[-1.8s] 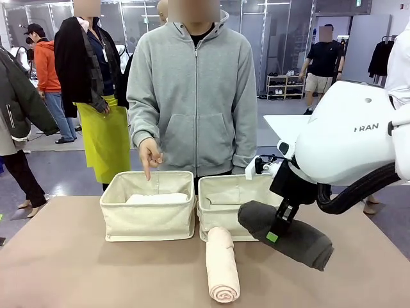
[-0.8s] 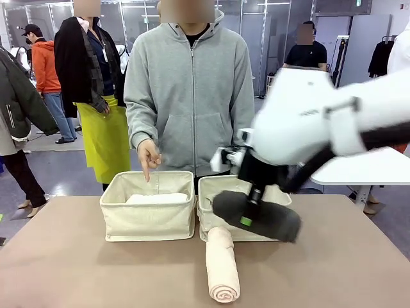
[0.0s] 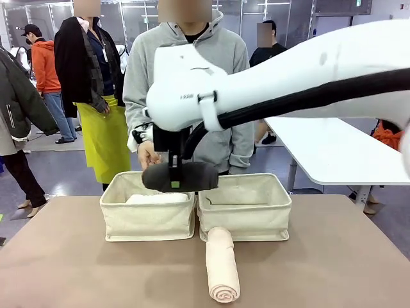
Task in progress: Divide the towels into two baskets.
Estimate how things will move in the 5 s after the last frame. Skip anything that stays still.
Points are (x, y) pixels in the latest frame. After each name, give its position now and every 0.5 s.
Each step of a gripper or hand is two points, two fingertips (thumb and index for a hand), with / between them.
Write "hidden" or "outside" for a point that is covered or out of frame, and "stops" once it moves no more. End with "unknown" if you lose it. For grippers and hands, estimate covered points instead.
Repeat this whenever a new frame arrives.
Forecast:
dark gray rolled towel: (180, 177) (159, 181) (157, 186) (155, 193) stops
robot's right gripper: (177, 177)/(176, 186) (155, 179)/(155, 189) (152, 181)/(152, 198) (153, 178)/(153, 198) (155, 174)/(155, 195) (155, 175)/(154, 197) (155, 175)/(154, 197) (161, 178)/(160, 200) (196, 180)/(191, 203) (245, 193)/(233, 204) (298, 206)/(294, 200)

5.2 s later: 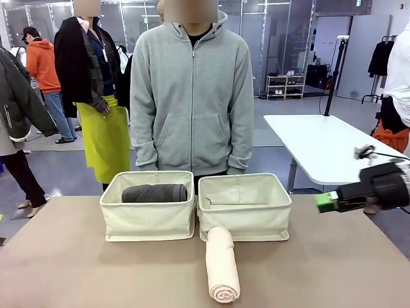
human hand on the right: outside outside outside (235, 166)/(244, 176) (238, 156)/(251, 176) (238, 159)/(250, 178) (236, 160)/(247, 179) stops
robot's right gripper: (320, 209)/(320, 200) (408, 215)/(405, 194) outside outside outside (398, 223)/(388, 201) (325, 217)/(305, 198) (266, 245)/(237, 236) (257, 255)/(226, 250) (242, 257)/(212, 255) (234, 268)/(208, 269)

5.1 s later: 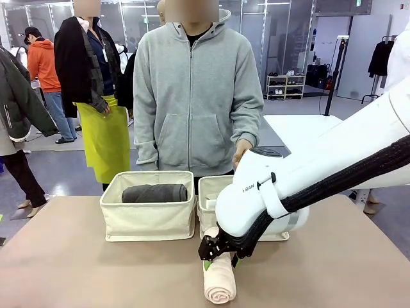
pale pink rolled towel: (218, 266) (227, 251) (235, 236) (244, 225) (252, 223) (254, 217) (246, 205) (237, 193) (238, 195) (241, 200) (243, 204)
robot's right gripper: (231, 269)/(208, 270) (223, 269)/(212, 269) (230, 255)/(218, 257) (249, 223)/(245, 233) (259, 224)/(259, 234) (253, 209)/(253, 219) (241, 179)/(244, 186) (235, 186)/(238, 193) (238, 187)/(243, 199) (238, 184)/(244, 198) (237, 182)/(245, 198)

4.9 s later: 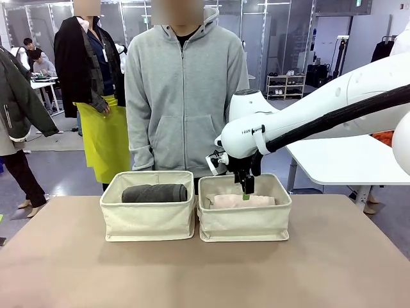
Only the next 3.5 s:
robot's right gripper: (237, 182)/(245, 198) (237, 182)/(245, 198) (237, 183)/(245, 198) (256, 179)/(263, 195) (319, 188)/(322, 197) (401, 212)/(399, 203) outside outside

